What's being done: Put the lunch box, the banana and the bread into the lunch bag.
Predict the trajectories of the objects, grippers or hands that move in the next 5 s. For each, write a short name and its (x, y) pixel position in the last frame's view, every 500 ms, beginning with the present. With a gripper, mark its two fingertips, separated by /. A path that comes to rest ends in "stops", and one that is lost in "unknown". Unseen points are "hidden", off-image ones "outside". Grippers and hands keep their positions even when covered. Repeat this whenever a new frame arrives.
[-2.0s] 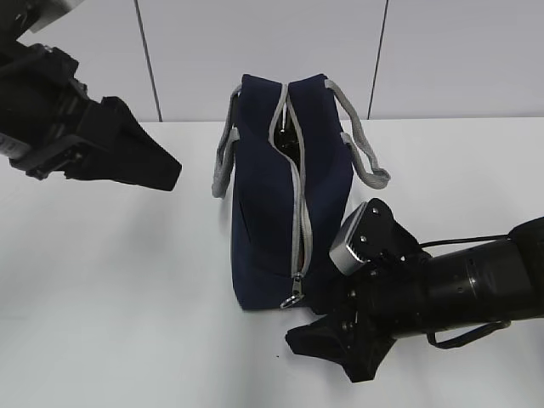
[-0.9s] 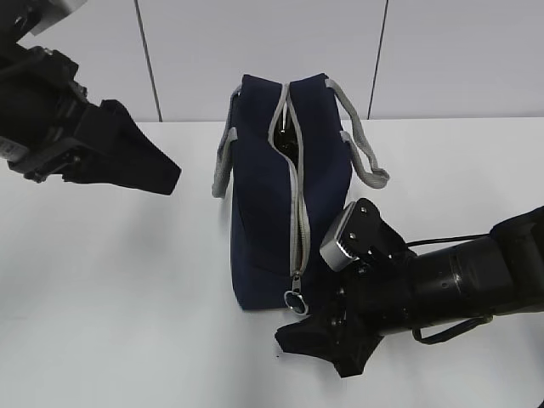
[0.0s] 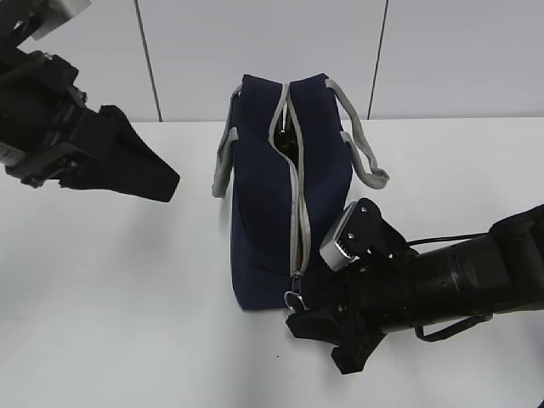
navy lunch bag with gray zipper: (290, 192) (289, 192) (288, 192) (288, 192) (289, 189) (289, 185) (292, 182) stops
robot's left gripper: (151, 187)/(178, 191) (151, 187)/(178, 191) (151, 187)/(178, 191) (151, 187)/(178, 191) (151, 187)/(178, 191) (151, 187)/(178, 191) (151, 187)/(178, 191) (178, 145)/(205, 141) (207, 136)/(237, 131) (228, 157)/(261, 149) (238, 155)/(269, 148)
robot's right gripper: (288, 337)/(293, 323) (283, 326)/(290, 308) (289, 313)/(289, 313) (305, 302)/(305, 302) (305, 246)/(305, 246) (291, 156)/(291, 156) (301, 100)/(301, 100) (306, 84)/(306, 84) stops

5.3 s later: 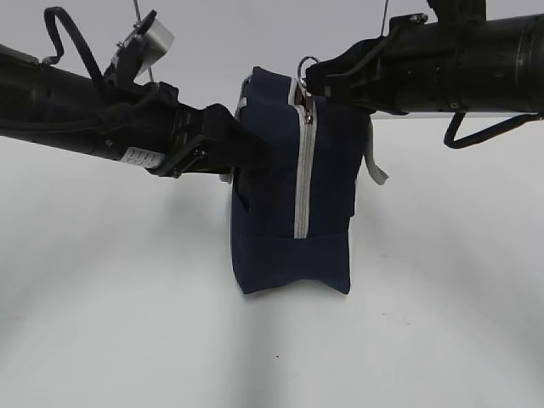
navy lunch bag with gray zipper: (295, 180) (294, 180) (294, 181) (295, 185) (294, 191) (293, 196) (292, 207) (292, 219) stops
robot's left gripper: (245, 165)/(275, 159) (261, 159)/(271, 156) (269, 163)/(270, 163) (270, 172)/(270, 172) (265, 191)/(266, 191) (266, 199)/(266, 199) (267, 220)/(267, 221) (262, 239)/(262, 239) (215, 181)/(242, 150) (200, 117)/(223, 82) (241, 123)/(263, 92)
robot's right gripper: (305, 84)/(305, 84) (303, 84)/(303, 84) (301, 83)/(301, 83) (298, 57)/(298, 57) (301, 91)/(301, 91) (289, 61)/(289, 61) (282, 63)/(282, 63) (276, 86)/(276, 86) (270, 78)/(270, 78) stops

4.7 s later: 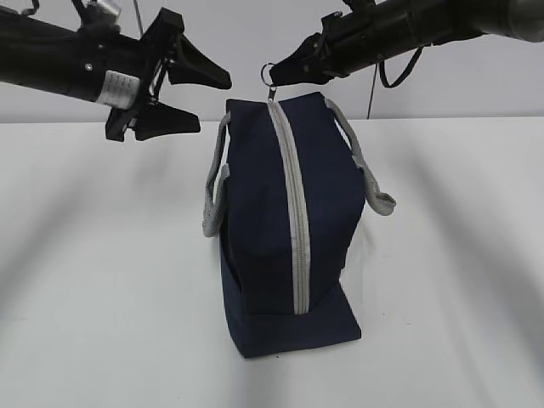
robot's left gripper: (210, 121)/(233, 87) (253, 125)/(272, 100) (269, 116)/(270, 116) (272, 101)/(272, 101) (270, 93)/(270, 93) (234, 109)/(260, 85) (169, 117)/(202, 104) (60, 121)/(100, 120) outside outside outside
robot's right gripper: (271, 81)/(271, 81) (271, 82)/(271, 82) (272, 91)/(272, 91) (281, 105)/(281, 105) (289, 119)/(289, 119) (268, 98)/(286, 89) (283, 57)/(312, 65) (338, 58)/(378, 68) (432, 150)/(482, 153) outside outside

